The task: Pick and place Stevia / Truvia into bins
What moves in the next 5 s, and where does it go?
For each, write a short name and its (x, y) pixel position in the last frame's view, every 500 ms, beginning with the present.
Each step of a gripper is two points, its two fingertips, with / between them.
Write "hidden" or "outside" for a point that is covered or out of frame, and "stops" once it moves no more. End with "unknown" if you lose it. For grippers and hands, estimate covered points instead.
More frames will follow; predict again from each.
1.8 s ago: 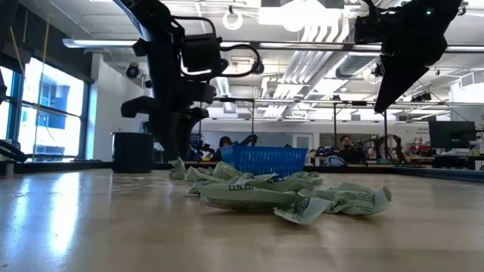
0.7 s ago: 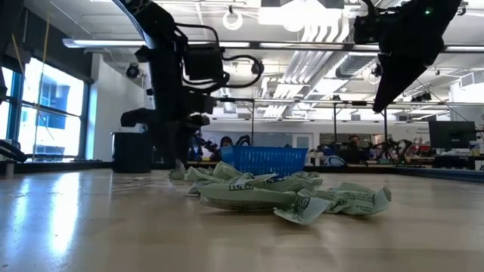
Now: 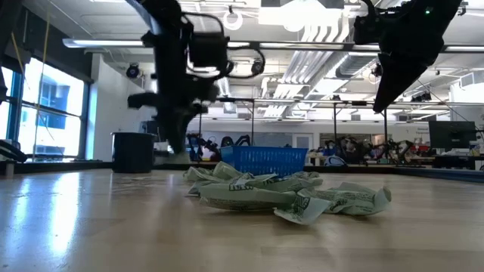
pale green sweetener packet: (178, 157) (200, 128) (189, 152) (180, 170) (180, 170) (180, 170) (178, 170) (177, 169) stops
pale green sweetener packet: (169, 157) (194, 131) (184, 154) (176, 172) stops
robot's left gripper: (180, 150)/(180, 150) (199, 126)/(199, 126) (185, 142)/(182, 142) (186, 141)/(183, 137) (174, 163)/(178, 162) (180, 164)/(187, 163) (158, 174)/(163, 176) (168, 145)/(172, 144) (161, 162)/(174, 157) (171, 169)/(180, 166) (170, 177)/(178, 175)

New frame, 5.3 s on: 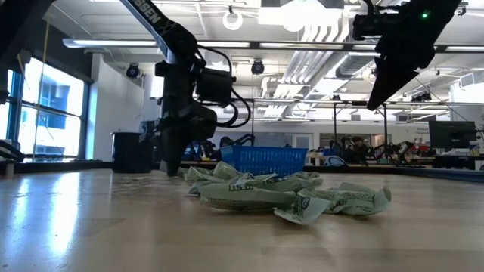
pale green sweetener packet: (309, 178) (309, 178) (309, 178) (309, 178) (309, 178) (309, 178) (310, 179) (318, 181) (324, 182) (326, 182) (324, 171)
robot's left gripper: (171, 176)/(172, 175) (228, 107)/(229, 106) (253, 129)/(263, 121) (175, 129)/(181, 128) (175, 143)/(180, 142) (154, 146)/(158, 146) (130, 162)/(134, 162) (131, 163)/(135, 163) (135, 163)/(140, 163) stops
robot's right gripper: (370, 108)/(373, 104) (378, 111)/(379, 104) (382, 112)/(383, 107) (374, 113)/(376, 109) (368, 132)/(366, 136) (325, 157)/(317, 155) (322, 180)/(315, 179) (337, 177)/(327, 179) (337, 170)/(317, 166) (344, 194)/(329, 190) (295, 139)/(295, 139)

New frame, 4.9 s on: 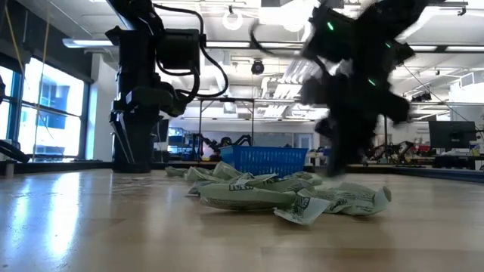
pale green sweetener packet: (300, 177) (300, 177) (300, 177) (300, 177) (300, 177) (300, 178) (298, 159) (291, 119) hidden hidden hidden
robot's left gripper: (134, 163)/(139, 163) (139, 157)/(144, 156) (147, 145)/(154, 142) (162, 144)/(168, 139) (164, 143)/(171, 138) (164, 143)/(171, 139) (165, 143)/(172, 139) (169, 143)/(176, 138) (168, 143)/(175, 140) (175, 165)/(181, 167) (178, 174)/(178, 175)
robot's right gripper: (326, 175)/(326, 175) (276, 136)/(277, 136) (290, 126)/(292, 127) (324, 138)/(307, 138) (314, 179)/(298, 173) (307, 183)/(297, 178) (312, 184)/(310, 183) (272, 109)/(272, 109) (272, 122)/(276, 126) (296, 122)/(301, 126) (297, 103)/(303, 107)

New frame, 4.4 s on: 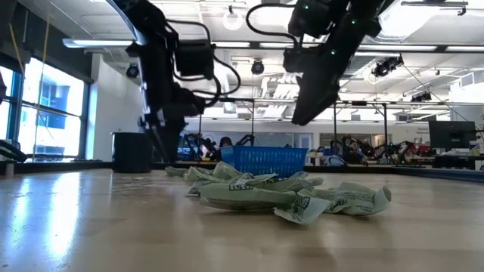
pale green sweetener packet: (297, 178) (297, 178) (297, 178) (297, 178) (297, 178) (297, 178) (297, 178) (300, 180) (283, 123) hidden hidden
robot's left gripper: (169, 162)/(175, 163) (179, 175)/(182, 177) (238, 99)/(238, 99) (255, 131)/(264, 127) (211, 93)/(219, 87) (203, 88)/(210, 83) (202, 87)/(210, 83) (202, 87)/(210, 84) (193, 87)/(200, 84) (167, 71)/(173, 70) (174, 140)/(187, 138)
robot's right gripper: (293, 122)/(299, 125) (297, 113)/(302, 117) (328, 78)/(333, 80) (343, 81)/(344, 83) (332, 147)/(311, 144) (312, 170)/(293, 164) (310, 176)/(293, 169) (312, 187)/(304, 183) (283, 120)/(283, 120) (269, 132)/(271, 134) (316, 110)/(320, 112)

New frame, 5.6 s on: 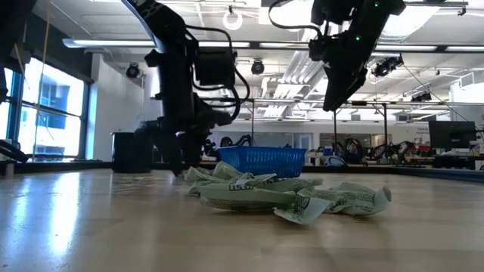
pale green sweetener packet: (187, 175) (183, 172) (243, 116) hidden hidden hidden hidden hidden hidden hidden hidden
pale green sweetener packet: (351, 192) (351, 192) (351, 192) (351, 192) (351, 192) (341, 190) (333, 190) (359, 190) (371, 160) (305, 86) (284, 113)
robot's left gripper: (180, 178)/(193, 177) (187, 175)/(187, 175) (250, 121)/(250, 120) (217, 119)/(233, 107) (157, 85)/(164, 81) (133, 100)/(135, 98) (133, 101)/(135, 98) (134, 101)/(136, 99) (142, 101)/(144, 100) (158, 108)/(162, 105) (181, 107)/(190, 101)
robot's right gripper: (325, 110)/(330, 112) (328, 108)/(332, 110) (347, 104)/(350, 104) (344, 96)/(337, 103) (347, 124)/(345, 137) (350, 181)/(367, 192) (327, 169)/(347, 180) (374, 211)/(381, 205) (384, 180)/(384, 180) (306, 88)/(306, 88) (284, 113)/(284, 113)

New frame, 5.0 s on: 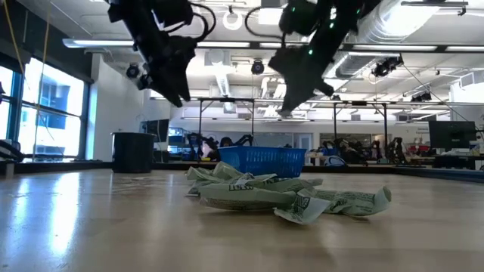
pale green sweetener packet: (207, 172) (207, 172) (207, 172) (207, 172) (211, 167) (230, 141) (249, 115) (271, 118) hidden hidden hidden
robot's left gripper: (181, 107)/(190, 101) (173, 114)/(182, 108) (201, 153)/(200, 151) (216, 164)/(209, 165) (216, 178)/(209, 180) (184, 177)/(184, 177) (253, 102)/(253, 102) (276, 129)/(276, 129) (268, 137)/(268, 138) (236, 113)/(237, 108) (194, 157)/(201, 155)
robot's right gripper: (284, 113)/(284, 113) (271, 146)/(276, 148) (304, 99)/(310, 100) (313, 99)/(319, 98) (312, 100)/(319, 99) (312, 100)/(320, 98) (317, 101)/(326, 100) (331, 101)/(339, 98) (333, 100)/(341, 98) (335, 99)/(340, 96) (328, 112)/(331, 114)

